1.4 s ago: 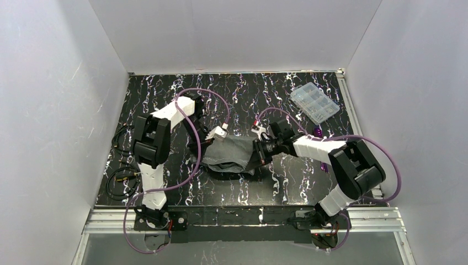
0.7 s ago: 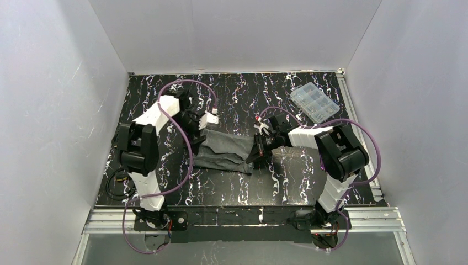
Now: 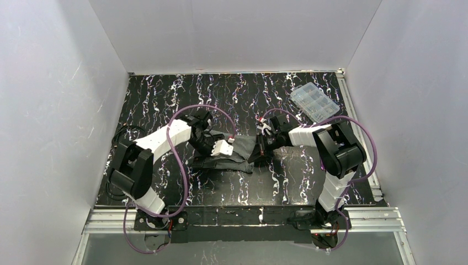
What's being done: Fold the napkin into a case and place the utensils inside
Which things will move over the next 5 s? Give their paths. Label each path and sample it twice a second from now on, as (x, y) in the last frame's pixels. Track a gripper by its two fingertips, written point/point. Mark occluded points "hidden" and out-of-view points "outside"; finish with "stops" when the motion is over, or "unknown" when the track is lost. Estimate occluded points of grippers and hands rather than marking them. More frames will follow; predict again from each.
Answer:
robot's left gripper: (213, 153)/(207, 172) (209, 147)/(207, 163) (207, 161)/(206, 166) (207, 156)/(207, 157) (211, 145)/(211, 146) (212, 146)/(212, 147) (213, 144)/(213, 145) (215, 141)/(215, 142) (216, 142)/(216, 143) stops
robot's right gripper: (249, 161)/(249, 161) (249, 161)/(249, 161) (249, 161)/(249, 161) (249, 160)/(249, 160) (246, 155)/(250, 157) (251, 150)/(259, 151) (252, 154)/(257, 154) (255, 156)/(257, 156) (252, 151)/(252, 151) (252, 155)/(253, 155) (247, 143)/(249, 144)

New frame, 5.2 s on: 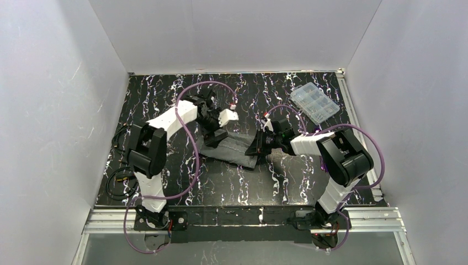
grey cloth napkin: (230, 149) (230, 149) (230, 149) (230, 148) (229, 149) (233, 151) (237, 154) (239, 157) (240, 157) (240, 157) (235, 157)
robot's left gripper: (213, 130)/(217, 147) (202, 137)/(205, 154) (199, 137)/(204, 154) (198, 133)/(202, 151) (196, 142)/(198, 161) (199, 122)/(200, 142) (214, 108)/(214, 128) (218, 99)/(223, 118) (206, 136)/(214, 151) (215, 148)/(228, 154) (218, 138)/(233, 143)
robot's right gripper: (246, 153)/(247, 153) (247, 152)/(248, 152) (248, 152)/(249, 153) (238, 129)/(242, 130) (243, 139)/(248, 139) (251, 146)/(253, 146) (252, 169)/(255, 169) (247, 163)/(250, 163) (252, 157)/(259, 157) (257, 169)/(263, 170) (252, 174)/(257, 174)

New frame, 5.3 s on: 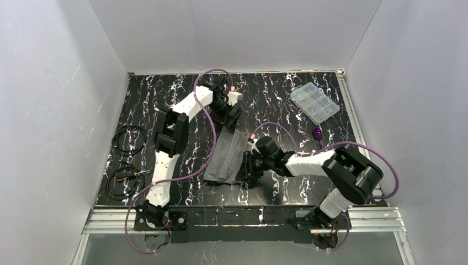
grey cloth napkin: (227, 157) (224, 155) (223, 155) (223, 155) (228, 153) (237, 155) (240, 157) stops
robot's left gripper: (221, 126)/(234, 133) (222, 117)/(235, 125) (189, 111)/(203, 127) (201, 156)/(204, 166) (204, 147)/(208, 157) (213, 119)/(220, 131) (211, 150)/(218, 156) (215, 160)/(219, 162) (215, 165)/(218, 167) (212, 163)/(215, 166) (221, 146)/(227, 154)
robot's right gripper: (236, 178)/(240, 178) (232, 170)/(238, 170) (225, 140)/(229, 140) (228, 144)/(231, 143) (236, 142)/(239, 142) (250, 150)/(255, 153) (245, 133)/(251, 134) (252, 146)/(256, 147) (249, 146)/(252, 147) (240, 144)/(242, 145) (247, 142)/(249, 143)

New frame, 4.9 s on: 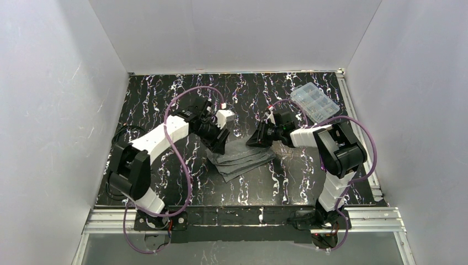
robot's left gripper: (218, 147)/(225, 154) (225, 170)/(226, 180) (227, 171)/(228, 183) (227, 171)/(228, 176) (219, 173)/(219, 174) stops
robot's right gripper: (247, 143)/(249, 144) (248, 142)/(250, 142) (250, 142)/(252, 143) (252, 143)/(254, 144) (258, 152)/(260, 152) (244, 149)/(251, 142) (244, 163)/(251, 152) (234, 179)/(240, 165) (228, 180)/(233, 165) (224, 179)/(229, 166) (219, 175)/(222, 168)

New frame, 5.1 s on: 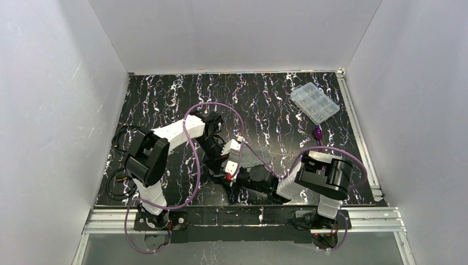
robot's left gripper: (219, 173)/(219, 174) (219, 171)/(219, 174) (212, 151)/(213, 156) (213, 147)/(215, 151) (218, 151)/(220, 155) stops
robot's right gripper: (220, 176)/(222, 169) (219, 171)/(220, 171) (220, 172)/(220, 172) (222, 167)/(222, 167) (221, 170)/(221, 170) (221, 168)/(221, 168) (220, 167)/(220, 167) (223, 166)/(223, 166) (224, 162)/(224, 162) stops

